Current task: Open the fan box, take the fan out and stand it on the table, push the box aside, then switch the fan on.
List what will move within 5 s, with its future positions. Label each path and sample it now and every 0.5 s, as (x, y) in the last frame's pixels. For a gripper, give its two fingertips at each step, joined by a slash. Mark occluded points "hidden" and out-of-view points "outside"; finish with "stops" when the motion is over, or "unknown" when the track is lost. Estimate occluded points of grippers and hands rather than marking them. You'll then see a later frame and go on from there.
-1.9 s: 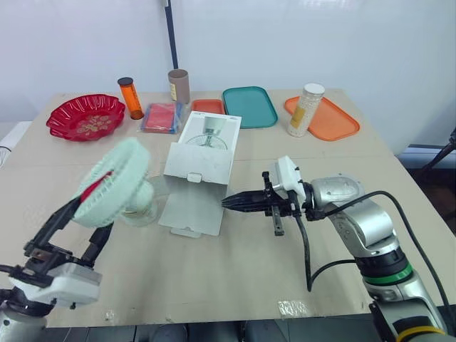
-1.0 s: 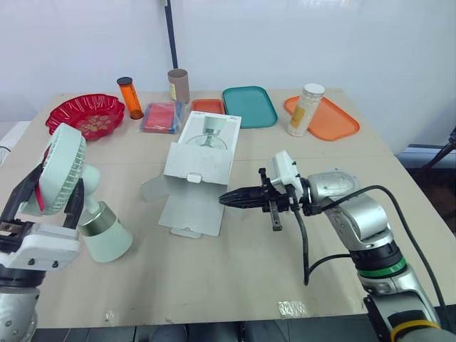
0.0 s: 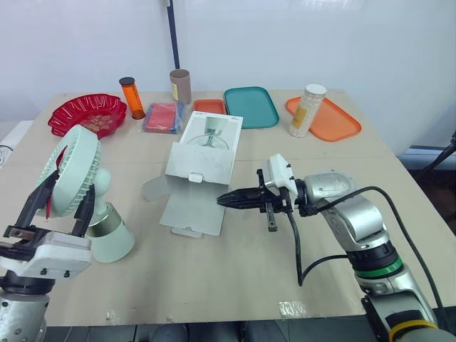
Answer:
mint green desk fan: (84, 192) (87, 187) (81, 162) (82, 149) (83, 151) (82, 153) (80, 154) (79, 155) (79, 155) (81, 155) (85, 155)
left gripper: (58, 170)/(93, 184) (64, 165)/(98, 180) (63, 138)/(96, 156) (72, 130)/(100, 146) (71, 140)/(99, 154) (67, 145)/(100, 159) (62, 146)/(102, 162) (57, 148)/(103, 165) (51, 150)/(100, 165) (55, 150)/(95, 164) (62, 150)/(96, 162)

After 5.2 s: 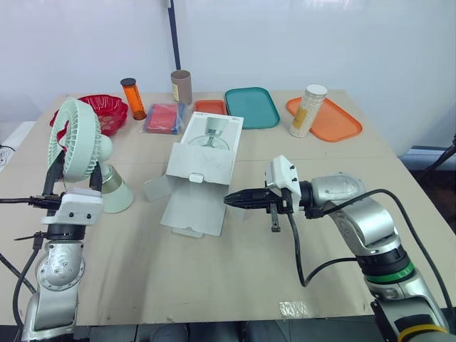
white cardboard fan box: (202, 170) (202, 170) (202, 170) (202, 170) (202, 170) (202, 170) (202, 170) (202, 170) (202, 170) (202, 170) (197, 179)
left gripper: (63, 150)/(98, 161) (58, 155)/(92, 162) (53, 160)/(86, 163) (48, 164)/(87, 165) (35, 164)/(84, 166) (51, 164)/(102, 171) (76, 164)/(125, 177) (105, 176)/(146, 194) (136, 190)/(167, 213) (166, 205)/(188, 232) (170, 212)/(190, 239)
right gripper: (223, 202)/(224, 198) (223, 202)/(224, 198) (223, 202)/(224, 198) (223, 202)/(224, 198) (223, 202)/(224, 198) (220, 193)/(221, 189) (217, 182)/(217, 178) (216, 182)/(218, 178) (216, 185)/(220, 180) (217, 188)/(222, 182) (220, 190)/(222, 186)

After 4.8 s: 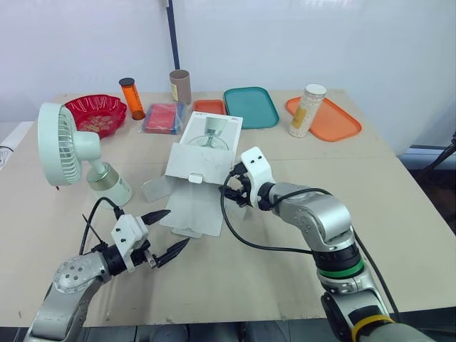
white cardboard fan box: (202, 170) (191, 194) (204, 185) (270, 190) (308, 192) (318, 192) stops
left gripper: (171, 211)/(190, 238) (170, 214)/(190, 241) (170, 216)/(189, 242) (175, 210)/(192, 236) (178, 206)/(194, 233) (180, 205)/(196, 232) (171, 206)/(190, 231) (143, 203)/(170, 225) (116, 201)/(151, 218) (66, 197)/(114, 206) (22, 184)/(78, 187)
right gripper: (218, 188)/(221, 185) (222, 192)/(224, 189) (234, 187)/(236, 184) (309, 198)/(311, 194) (352, 204)/(357, 196) (365, 206)/(372, 195) outside outside outside (194, 211)/(203, 180) (190, 214)/(198, 183)

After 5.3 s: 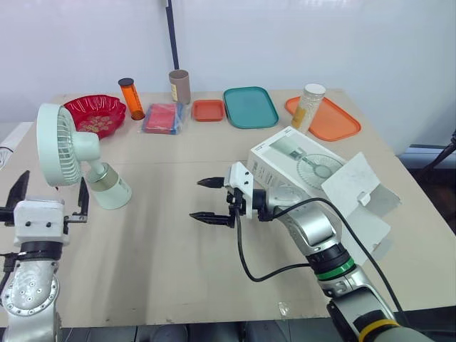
mint green desk fan: (79, 156) (79, 156) (81, 155) (84, 154) (98, 152) (131, 147) (146, 146) (149, 147) (151, 149) stops
left gripper: (29, 170)/(83, 176) (41, 163)/(92, 169) (47, 159)/(91, 163) (52, 154)/(84, 157) (69, 152)/(100, 154) (102, 147)/(133, 149) (117, 145)/(147, 148) (120, 145)/(150, 148) (121, 148)/(151, 151) (120, 148)/(154, 151) (113, 147)/(155, 151)
right gripper: (189, 214)/(197, 183) (190, 214)/(198, 183) (189, 215)/(197, 183) (189, 214)/(198, 181) (180, 201)/(191, 170) (167, 180)/(182, 151) (160, 175)/(177, 148) (154, 173)/(171, 150) (155, 168)/(168, 151) (162, 163)/(167, 157) (162, 165)/(167, 158)

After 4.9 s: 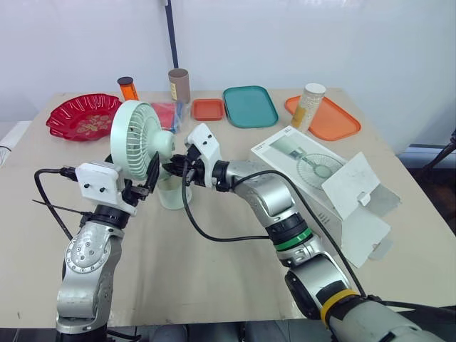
mint green desk fan: (150, 152) (150, 152) (154, 147) (160, 140) (163, 156) (170, 190) (176, 199) (182, 206) (184, 206) stops
left gripper: (116, 148)/(157, 151) (102, 142)/(144, 150) (83, 144)/(122, 152) (63, 149)/(97, 155) (95, 169)/(120, 180) (130, 195)/(138, 207) (149, 213)/(153, 220) (165, 227)/(167, 231) (176, 228)/(178, 232) (183, 228)/(184, 232) (184, 229)/(185, 233)
right gripper: (162, 165)/(167, 158) (162, 165)/(167, 158) (166, 159)/(172, 152) (172, 152)/(178, 145) (179, 173)/(185, 164) (185, 202)/(191, 192) (190, 209)/(196, 199) (195, 215)/(201, 205) (198, 216)/(204, 206) stops

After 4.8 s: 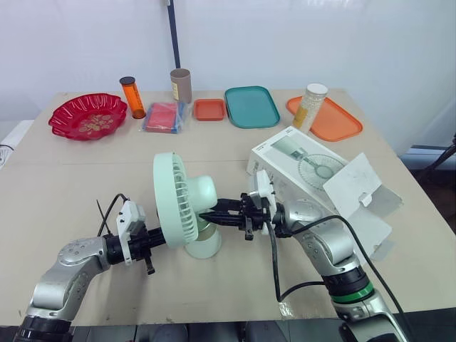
mint green desk fan: (185, 205) (185, 205) (185, 205) (185, 205) (186, 203) (188, 193) (185, 168) (180, 155) (173, 161) (177, 161) (179, 160)
left gripper: (185, 228)/(186, 232) (183, 231)/(185, 235) (184, 231)/(185, 235) (184, 231)/(186, 236) (177, 225)/(178, 229) (158, 217)/(161, 223) (146, 218)/(159, 234) (140, 218)/(160, 240) (144, 219)/(164, 241) (145, 216)/(165, 238) (142, 204)/(162, 226)
right gripper: (199, 215)/(205, 204) (198, 214)/(205, 204) (198, 214)/(205, 204) (198, 214)/(205, 204) (198, 212)/(206, 203) (200, 203)/(207, 195) (196, 181)/(203, 174) (191, 172)/(198, 162) (184, 182)/(193, 166) (185, 190)/(197, 166) (218, 197)/(229, 168)

